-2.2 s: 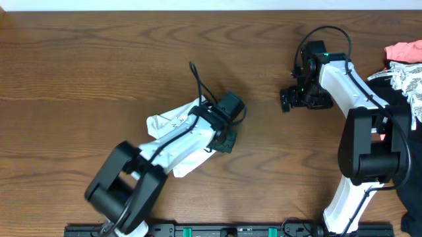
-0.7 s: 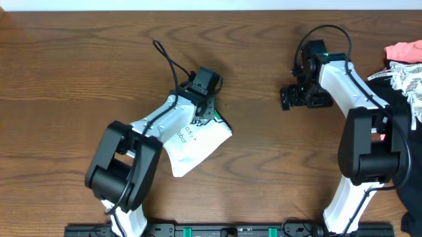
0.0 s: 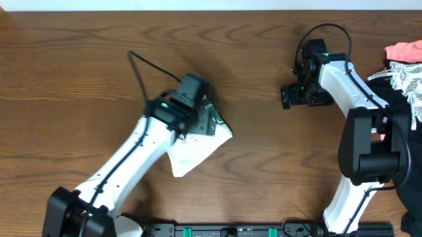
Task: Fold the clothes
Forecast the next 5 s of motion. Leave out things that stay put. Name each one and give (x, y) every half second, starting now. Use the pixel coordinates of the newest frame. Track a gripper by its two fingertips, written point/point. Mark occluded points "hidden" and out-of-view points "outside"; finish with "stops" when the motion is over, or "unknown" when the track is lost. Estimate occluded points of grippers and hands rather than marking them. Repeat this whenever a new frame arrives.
white printed t-shirt: (188, 134) (188, 134) (188, 134) (187, 134) (185, 127) (181, 108) (177, 90) (143, 35) (101, 20) (43, 49) (43, 74)
robot's left gripper: (182, 118)/(212, 123) (199, 127)/(224, 143) (199, 132)/(222, 148) (204, 134)/(216, 143) (207, 137)/(208, 138) (205, 117)/(206, 118) (184, 85)/(185, 86) (125, 20)/(127, 20) (84, 4)/(85, 4) (25, 48)/(26, 47) (28, 83)/(28, 82)

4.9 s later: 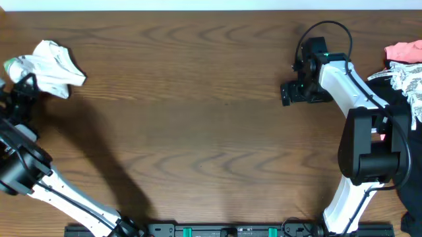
white printed t-shirt: (46, 70) (34, 88) (33, 92) (31, 93) (31, 93) (31, 93) (32, 95) (34, 96) (34, 96) (34, 96) (32, 92)
robot's left gripper: (31, 77)/(32, 76) (22, 105)/(23, 104) (11, 114)/(15, 98) outside (19, 76)/(21, 75) (35, 101)/(36, 100) (44, 117)/(44, 117) (25, 102)/(26, 101) (42, 111)/(43, 111) (55, 123)/(56, 123) (56, 113)/(57, 113)

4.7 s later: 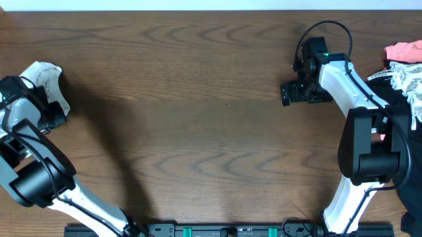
white printed t-shirt: (34, 96) (31, 89) (29, 82) (29, 83) (30, 83) (29, 86) (28, 88) (32, 87) stops
robot's left gripper: (55, 122)/(56, 122) (60, 101)/(61, 101) (56, 75)/(56, 75) (37, 71)/(37, 70) (9, 89)/(10, 88) (24, 111)/(24, 111) (34, 109)/(34, 108) (43, 101)/(43, 100) (5, 60)/(18, 48) (72, 35)/(96, 19) (73, 34)/(98, 19)

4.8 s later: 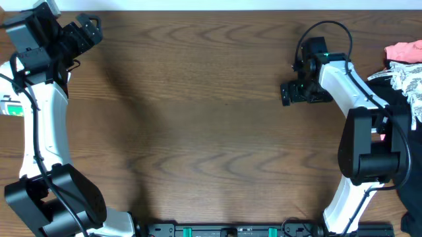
robot's right gripper: (286, 102)/(315, 100) (286, 102)/(315, 100) (286, 102)/(315, 100) (286, 102)/(315, 100) (286, 102)/(315, 100) (283, 93)/(314, 90) (308, 81)/(356, 71) (346, 183)/(397, 170) (314, 143)/(357, 135) (297, 132)/(335, 125) (297, 136)/(334, 129)

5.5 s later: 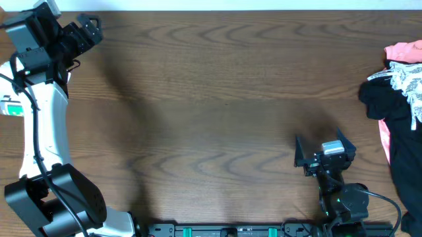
robot's left gripper: (73, 34)/(98, 19) (73, 34)/(98, 19) (73, 34)/(98, 19) (73, 34)/(98, 19) (77, 40)/(101, 25) (80, 70)/(109, 58) (112, 130)/(138, 119) (128, 141)/(155, 133) (129, 136)/(156, 132) (129, 132)/(159, 131) (129, 136)/(160, 137)

